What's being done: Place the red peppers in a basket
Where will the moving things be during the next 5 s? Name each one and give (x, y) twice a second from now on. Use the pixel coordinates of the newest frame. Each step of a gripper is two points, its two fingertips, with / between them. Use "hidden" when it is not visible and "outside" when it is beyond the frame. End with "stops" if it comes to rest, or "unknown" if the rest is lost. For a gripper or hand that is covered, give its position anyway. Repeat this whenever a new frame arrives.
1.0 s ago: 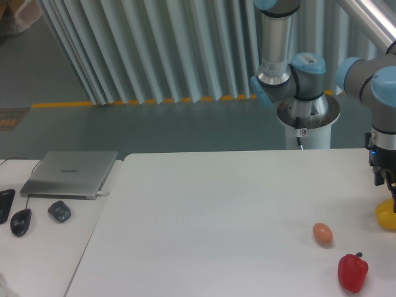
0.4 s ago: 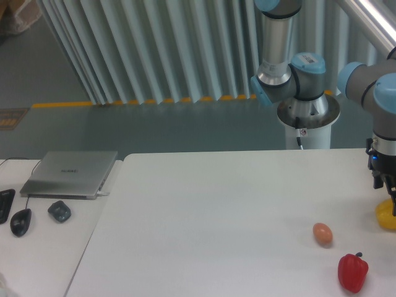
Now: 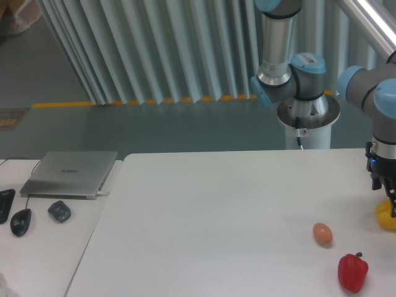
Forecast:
red bell pepper: (353, 273) (353, 273) (353, 273) (353, 273) (353, 273) (353, 273) (353, 273) (353, 273) (355, 274) (358, 273) (363, 248)
gripper: outside/(378, 190) outside/(379, 193) outside/(380, 197) outside/(358, 213) (366, 246)/(328, 234) (371, 255)/(332, 244) (378, 270)/(338, 258) (382, 276)/(342, 263) (379, 277)/(341, 265) (367, 274)/(356, 271) (373, 253)/(360, 249)

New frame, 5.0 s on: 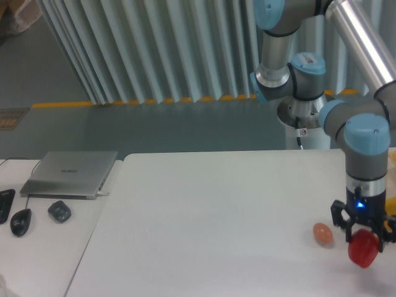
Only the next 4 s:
red bell pepper: (363, 248) (376, 226) (388, 205) (395, 195) hidden hidden hidden hidden hidden
gripper: (373, 253)/(360, 249) (383, 225)/(370, 220) outside/(391, 201) outside outside outside outside outside outside

